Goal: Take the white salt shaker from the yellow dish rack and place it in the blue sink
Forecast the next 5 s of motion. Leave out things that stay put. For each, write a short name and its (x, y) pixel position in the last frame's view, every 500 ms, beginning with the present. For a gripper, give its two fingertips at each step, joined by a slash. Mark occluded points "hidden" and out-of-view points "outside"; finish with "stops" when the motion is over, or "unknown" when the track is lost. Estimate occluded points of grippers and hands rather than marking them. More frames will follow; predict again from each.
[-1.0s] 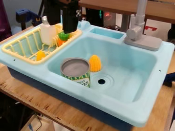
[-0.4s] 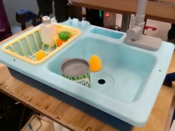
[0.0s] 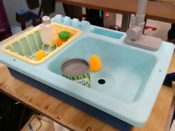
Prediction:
white salt shaker: (48, 32) (48, 32) (48, 32) (48, 27) (57, 13) (80, 10) (101, 27) (117, 46) (116, 56) (119, 64) (117, 63)
black robot gripper: (33, 9)/(49, 16) (32, 12)/(46, 18) (38, 21)/(52, 24) (39, 18)/(49, 20) (49, 3)/(59, 4) (73, 1)/(84, 1) (93, 16)/(105, 18) (109, 35)/(121, 39) (108, 47)/(121, 52) (112, 55)/(124, 60) (101, 44)/(121, 51)

